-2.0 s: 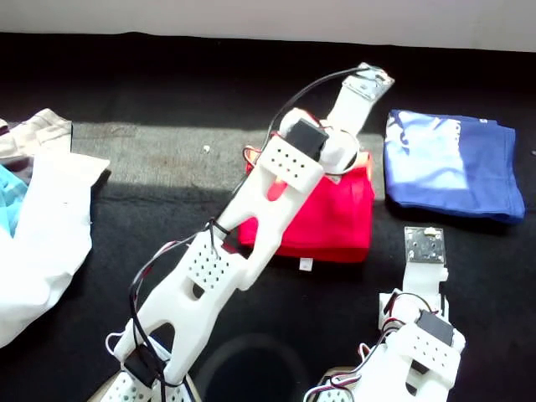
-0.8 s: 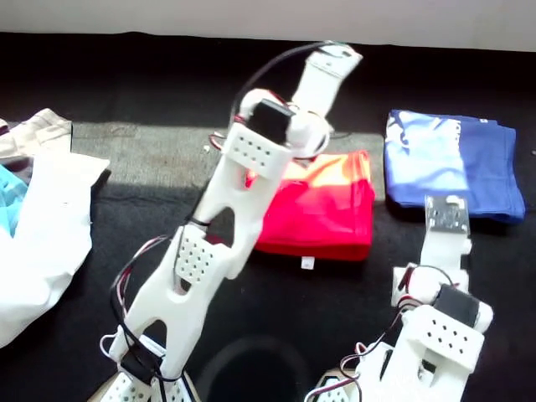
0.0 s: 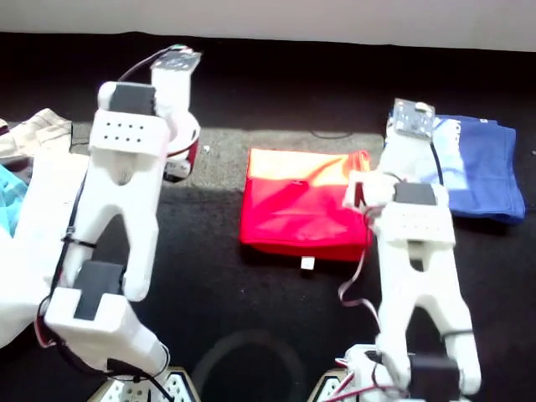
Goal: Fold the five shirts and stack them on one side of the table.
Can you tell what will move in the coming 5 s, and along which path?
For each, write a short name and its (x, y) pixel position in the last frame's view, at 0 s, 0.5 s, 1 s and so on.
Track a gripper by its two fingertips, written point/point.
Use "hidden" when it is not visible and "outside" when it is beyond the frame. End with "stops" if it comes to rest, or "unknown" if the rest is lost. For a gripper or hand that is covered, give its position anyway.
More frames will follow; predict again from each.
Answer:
red folded shirt: (307, 205) (307, 205) (307, 201) (309, 196) (371, 162) (438, 140) (450, 164) (457, 169) stops
left gripper: (183, 179)/(169, 178) (165, 195)/(151, 194) (155, 205)/(142, 204) (148, 210)/(135, 210) (144, 219)/(130, 219) (143, 226)/(129, 225) (142, 226)/(128, 225) (142, 226)/(128, 225) (140, 229)/(126, 228) (105, 255)/(88, 256) (52, 263)/(31, 271)
right gripper: (353, 203)/(378, 205) (341, 192)/(370, 193) (345, 184)/(364, 184) (352, 171)/(362, 172) (400, 126)/(410, 128) (461, 105)/(471, 108) (487, 142)/(497, 145) (491, 151)/(507, 157) (500, 149)/(523, 159) (517, 142)/(532, 152) (468, 177)/(485, 184)

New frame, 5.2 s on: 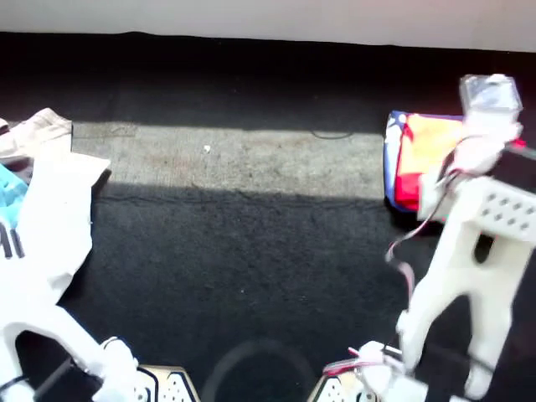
white printed T-shirt: (38, 247) (38, 247) (51, 245) (84, 238) (117, 232) (151, 230) (188, 236) (178, 243) (168, 249) (162, 253) (160, 253)
left gripper: (30, 258)/(8, 270) (53, 257)/(39, 264) (83, 252)/(73, 255) (122, 240)/(112, 241) (161, 227)/(152, 226) (179, 232)/(169, 230) (162, 263)/(152, 260) (124, 270)/(110, 271) (85, 278)/(68, 283) (65, 282)/(50, 287) (57, 283)/(48, 287)
right gripper: (430, 204)/(452, 210) (395, 262)/(415, 266) (372, 298)/(392, 301) (370, 303)/(388, 305) (367, 307)/(385, 310) (365, 310)/(384, 312) (365, 310)/(384, 312) (320, 266)/(340, 263) (274, 222)/(296, 214) (236, 210)/(255, 201) (202, 220)/(215, 213)

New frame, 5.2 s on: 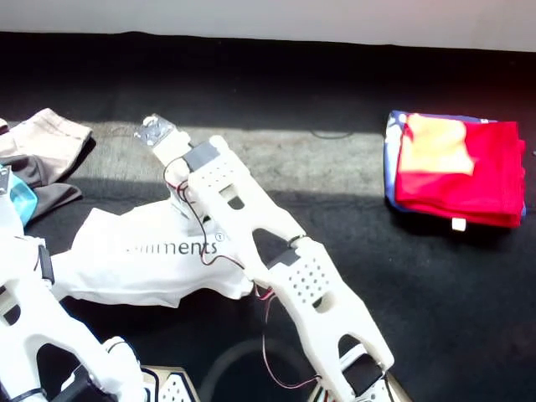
white printed T-shirt: (159, 254) (181, 216) (203, 179) (222, 157) (230, 192) (236, 209) (246, 212) (244, 213) (243, 213) (242, 211) (258, 194)
left gripper: (54, 284)/(48, 286) (78, 224)/(70, 225) (101, 164)/(93, 163) (124, 137)/(115, 135) (143, 230)/(134, 228) (152, 272)/(144, 269) (160, 279)/(149, 274) (170, 271)/(139, 256) (158, 256)/(123, 250) (163, 256)/(127, 252) (156, 235)/(121, 229)
right gripper: (188, 224)/(198, 218) (259, 166)/(269, 163) (330, 109)/(340, 108) (383, 74)/(394, 74) (369, 127)/(380, 128) (362, 194)/(372, 195) (372, 250)/(384, 251) (361, 239)/(383, 240) (317, 203)/(339, 199) (283, 197)/(297, 192) (321, 154)/(331, 153)

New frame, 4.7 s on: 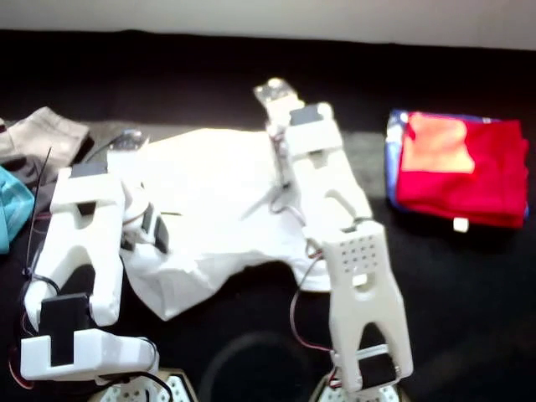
white printed T-shirt: (245, 210) (267, 183) (281, 178) (282, 179) (282, 179) (282, 179) (282, 179) (277, 179) (274, 182) stops
left gripper: (162, 256)/(127, 253) (152, 221)/(116, 213) (212, 240)/(179, 224) (221, 251)/(191, 234) (221, 251)/(194, 237) (218, 253)/(198, 241) (212, 253)/(202, 246) (186, 232)/(179, 229) (181, 254)/(171, 250) (199, 268)/(172, 261) (190, 263)/(166, 265)
right gripper: (290, 186)/(299, 183) (342, 132)/(352, 132) (345, 126)/(364, 126) (366, 110)/(389, 110) (377, 129)/(401, 130) (390, 188)/(414, 192) (396, 238)/(419, 242) (383, 249)/(404, 253) (374, 252)/(395, 255) (372, 255)/(392, 258) (371, 256)/(392, 259)

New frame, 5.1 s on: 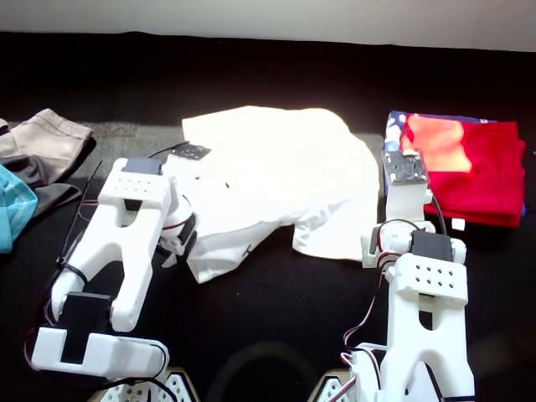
white printed T-shirt: (272, 184) (272, 184) (272, 184) (269, 183) (263, 183) (263, 182) (264, 181) (261, 174) (259, 165) (277, 171) (302, 180)
left gripper: (187, 262)/(165, 265) (186, 268)/(167, 265) (186, 269)/(168, 267) (171, 250)/(162, 250) (146, 220)/(137, 221) (146, 220)/(137, 221) (146, 217)/(137, 218) (149, 192)/(141, 192) (154, 162)/(145, 162) (163, 183)/(154, 183) (174, 216)/(164, 216)
right gripper: (371, 256)/(392, 259) (371, 256)/(392, 259) (371, 256)/(392, 259) (351, 262)/(373, 262) (340, 244)/(361, 242) (314, 247)/(333, 240) (330, 244)/(342, 241) (353, 208)/(363, 207) (378, 163)/(388, 164) (390, 146)/(401, 148) (400, 136)/(411, 138)

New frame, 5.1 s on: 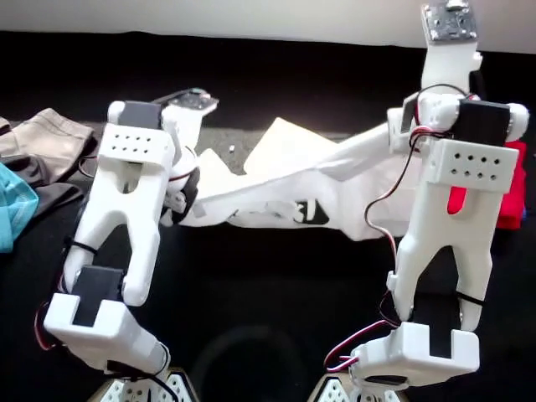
white printed T-shirt: (307, 182) (298, 193) (291, 202) (292, 200) (294, 202) (295, 202) (293, 192) (283, 157) (278, 168) (288, 182) (306, 199)
left gripper: (176, 223)/(166, 223) (179, 230)/(160, 224) (182, 238)/(155, 226) (190, 253)/(165, 238) (198, 263)/(180, 252) (202, 267)/(190, 261) (182, 227)/(175, 227) (147, 134)/(138, 133) (92, 125)/(75, 121) (78, 140)/(59, 135) (92, 171)/(74, 168)
right gripper: (402, 134)/(413, 136) (398, 155)/(408, 157) (396, 173)/(406, 175) (396, 178)/(406, 180) (386, 188)/(396, 190) (379, 196)/(389, 198) (385, 172)/(396, 173) (407, 81)/(425, 82) (455, 87)/(482, 93) (494, 108)/(515, 118) (526, 141)/(532, 152)

